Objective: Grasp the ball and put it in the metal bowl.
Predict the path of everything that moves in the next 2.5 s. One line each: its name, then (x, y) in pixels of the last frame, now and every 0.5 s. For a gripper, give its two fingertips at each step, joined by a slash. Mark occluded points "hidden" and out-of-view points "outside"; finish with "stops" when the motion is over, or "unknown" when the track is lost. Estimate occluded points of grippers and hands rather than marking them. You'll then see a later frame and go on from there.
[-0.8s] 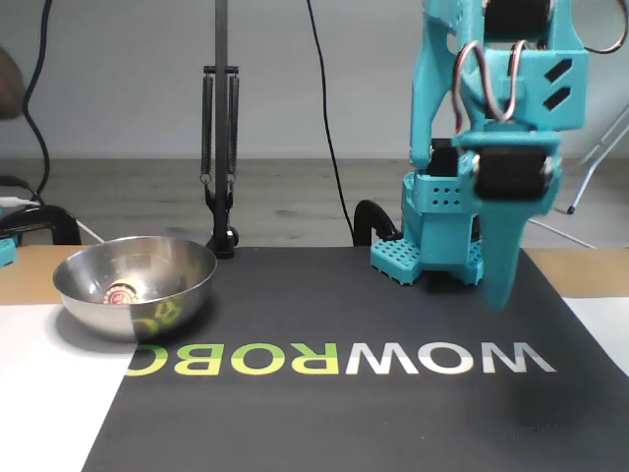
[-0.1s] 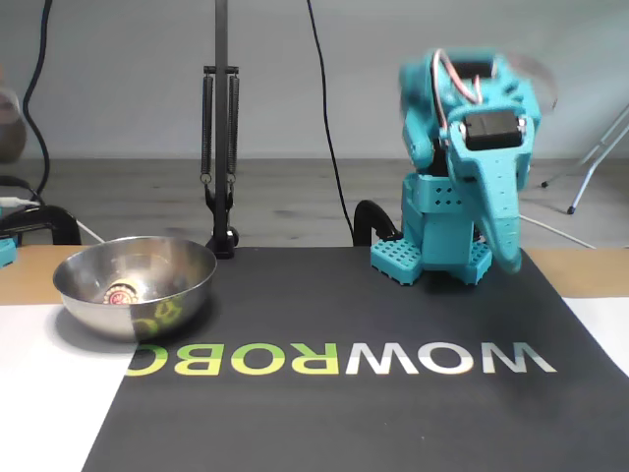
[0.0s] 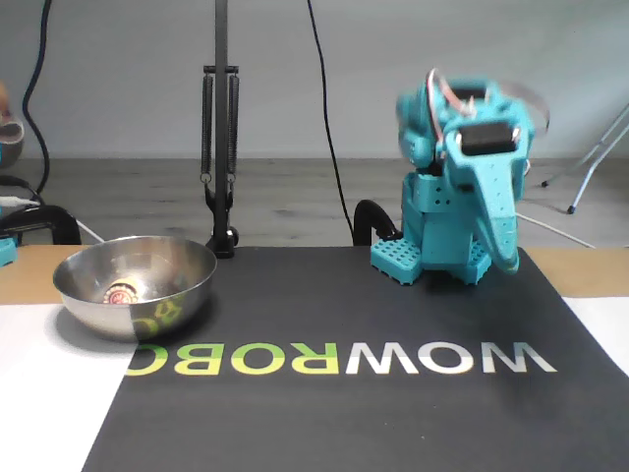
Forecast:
gripper: (510, 261)/(510, 260) (508, 262)/(508, 262) (491, 306)/(491, 306) stops

